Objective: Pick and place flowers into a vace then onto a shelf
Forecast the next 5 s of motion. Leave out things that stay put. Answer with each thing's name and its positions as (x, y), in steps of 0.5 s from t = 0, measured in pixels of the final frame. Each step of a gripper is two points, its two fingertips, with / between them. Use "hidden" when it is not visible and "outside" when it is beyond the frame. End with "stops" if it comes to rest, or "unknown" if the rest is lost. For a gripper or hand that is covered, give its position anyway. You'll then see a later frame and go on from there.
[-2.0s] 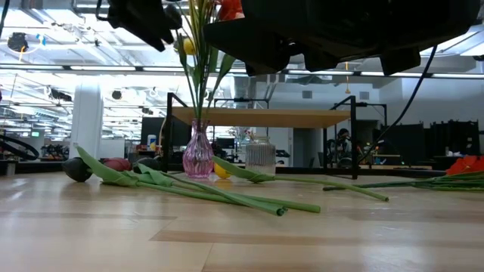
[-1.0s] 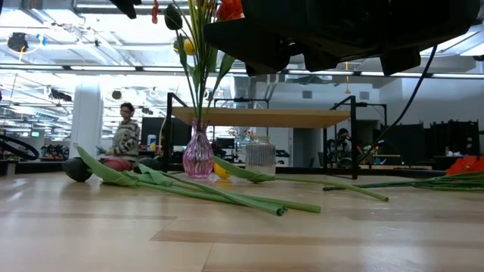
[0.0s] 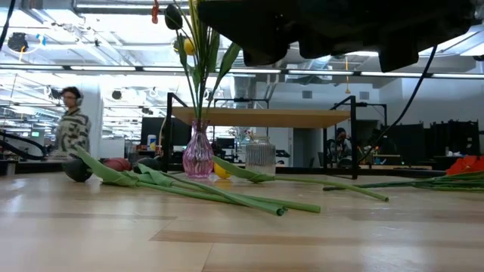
robot's right gripper: outside/(201, 11) outside/(202, 14) (211, 6)/(198, 37) (202, 40)/(202, 41) (183, 99)/(183, 99) (191, 98)/(192, 98) (190, 89)/(201, 90) (196, 94)/(208, 95) (196, 95)/(207, 96) (191, 87)/(202, 87) (197, 89)/(208, 89)

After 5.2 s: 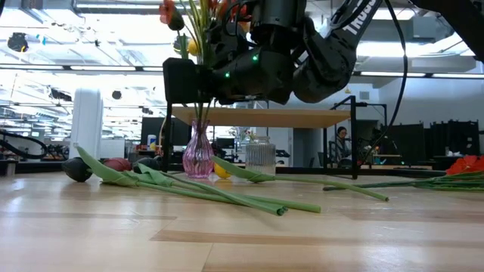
pink glass vase: (199, 152) (198, 152) (191, 152) (191, 152) (180, 151) (173, 150) stops
orange-red flower bunch with grassy leaves: (203, 47) (205, 48) (207, 49) (202, 49) (185, 46) (172, 47) (167, 49) (161, 52) (160, 53) stops
black tulip: (187, 70) (189, 69) (188, 63) (189, 60) (170, 61) (156, 63) (154, 66) (157, 71) (158, 68) stops
yellow tulip: (197, 90) (200, 90) (200, 90) (199, 89) (185, 88) (177, 88) stops
pale yellow tulip: (219, 79) (219, 79) (216, 79) (213, 78) (201, 77) (192, 78) (190, 79) (191, 81) stops
robot's right gripper: (197, 89)/(207, 89) (201, 91)/(203, 91) (200, 94)/(202, 94) (197, 93)/(198, 93) (182, 98)/(182, 98) (173, 97)/(173, 97) (172, 107)/(172, 107) (173, 113)/(173, 113) (170, 114)/(175, 114) (169, 109)/(180, 109) (171, 95)/(183, 96)

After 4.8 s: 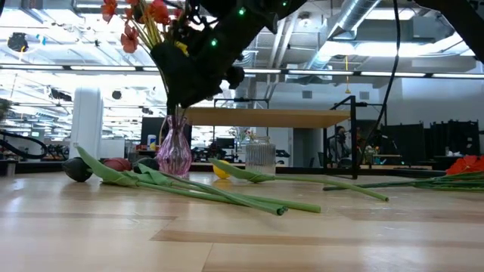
robot's right gripper: (172, 102)/(183, 102) (174, 90)/(185, 91) (180, 84)/(191, 86) (233, 47)/(242, 47) (312, 58)/(323, 59) (293, 123)/(301, 118) (278, 156)/(281, 152) (297, 163)/(298, 157) (276, 159)/(278, 154) (283, 184)/(285, 180) (286, 183)/(286, 183)

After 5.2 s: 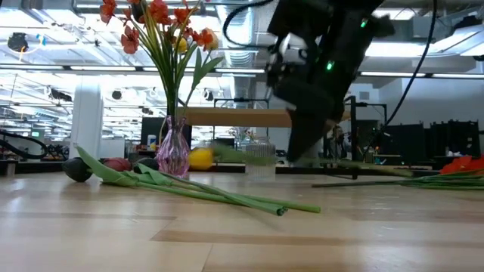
yellow tulip: (277, 160) (295, 61) (321, 6) (299, 2) (301, 15) (288, 37) (274, 59) (268, 73) (268, 79) (270, 92) (272, 110)
robot's right gripper: (290, 160)/(290, 160) (308, 67)/(308, 67) (315, 10)/(315, 10) outside (283, 41)/(283, 41) (269, 66)/(269, 66) (269, 74)/(269, 74) (269, 74)/(269, 74) (268, 82)/(268, 82) (264, 78)/(268, 81) (257, 69)/(267, 72)

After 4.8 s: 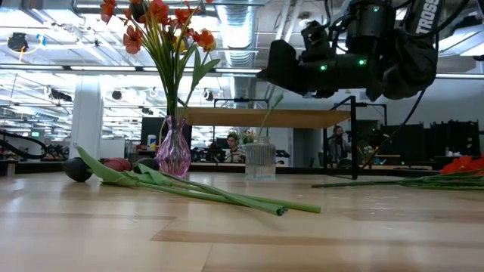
black tulip: (200, 185) (200, 185) (200, 185) (200, 185) (203, 185) (217, 184) (229, 190) stops
robot's right gripper: (260, 74)/(269, 78) (254, 60)/(262, 65) (218, 93)/(227, 97) (180, 158)/(193, 157) (182, 169)/(193, 169) (181, 190)/(193, 190) (181, 201)/(193, 200) stops

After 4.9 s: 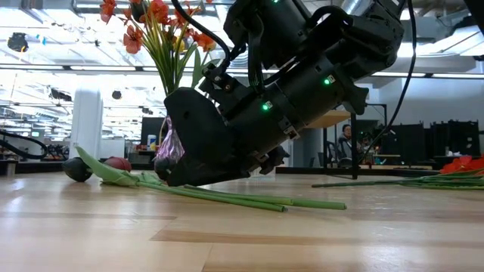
black tulip: (228, 191) (228, 191) (228, 191) (228, 191) (227, 191) (224, 188) (225, 183) (247, 155) (272, 115) hidden (354, 5)
dark red tulip: (183, 187) (183, 187) (183, 187) (181, 186) (180, 186) stops
robot's right gripper: (180, 198)/(192, 198) (179, 198)/(191, 197) (180, 198)/(192, 197) (181, 197)/(193, 196) (176, 186)/(188, 186) (177, 183)/(186, 183) (183, 185)/(183, 185) (213, 149)/(214, 149) (273, 105)/(273, 105) outside outside

